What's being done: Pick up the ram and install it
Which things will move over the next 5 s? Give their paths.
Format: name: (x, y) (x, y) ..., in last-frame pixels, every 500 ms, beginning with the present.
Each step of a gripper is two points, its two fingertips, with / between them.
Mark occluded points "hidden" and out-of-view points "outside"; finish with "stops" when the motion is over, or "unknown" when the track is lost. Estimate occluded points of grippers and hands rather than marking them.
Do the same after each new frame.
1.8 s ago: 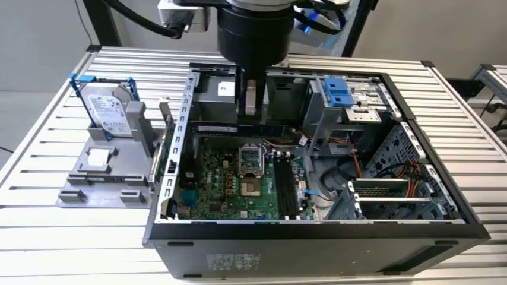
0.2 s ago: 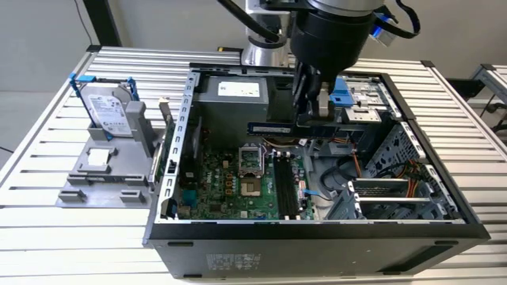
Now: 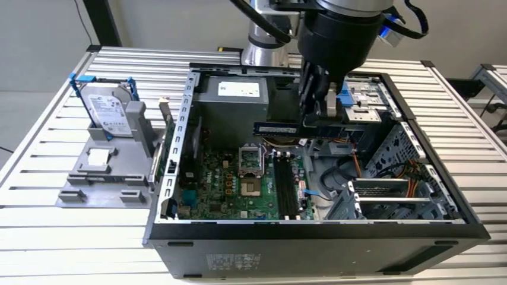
RAM stick: (299, 130) (305, 130) (305, 128) (306, 124) (307, 119) stops
gripper: (303, 130)/(303, 130) (310, 130)/(310, 130) (310, 130)/(310, 130) (310, 125)/(310, 125) (311, 119)/(311, 119) stops

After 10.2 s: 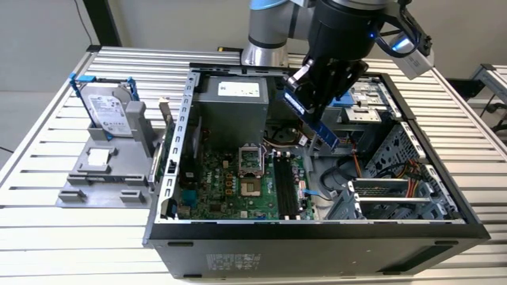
RAM stick: (311, 118) (311, 119) (312, 119) (313, 120) (314, 120) (315, 121) (317, 121) (318, 121) (318, 122) (318, 123) (318, 126)

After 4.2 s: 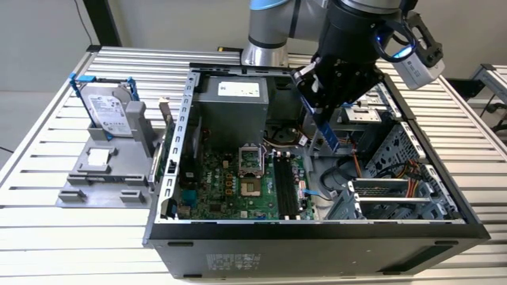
RAM stick: (318, 122) (318, 124) (318, 127) (317, 129) (317, 132) (316, 135) (314, 139) (313, 143) (311, 146) (310, 149) (308, 152)
gripper: (320, 121)/(320, 121) (320, 121)/(320, 121) (319, 124)/(319, 124) (319, 127)/(319, 127) (318, 129)/(318, 129) (317, 133)/(317, 133) (315, 137)/(315, 137) (314, 140)/(314, 140) (313, 142)/(313, 142) (312, 145)/(312, 145) (310, 149)/(310, 149)

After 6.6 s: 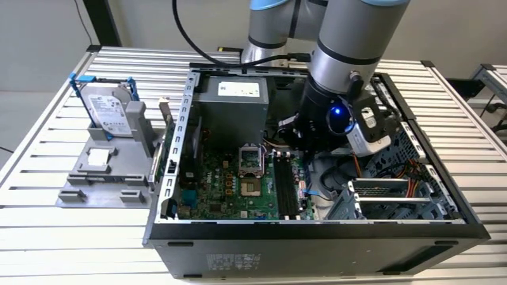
RAM stick: (303, 164) (302, 168) (300, 171) (299, 175) (298, 176) (297, 178) (297, 180) stops
gripper: (305, 161)/(305, 161) (304, 166)/(304, 166) (303, 169)/(303, 169) (302, 173)/(302, 173) (301, 176)/(301, 176) (299, 178)/(299, 178) (298, 179)/(298, 179) stops

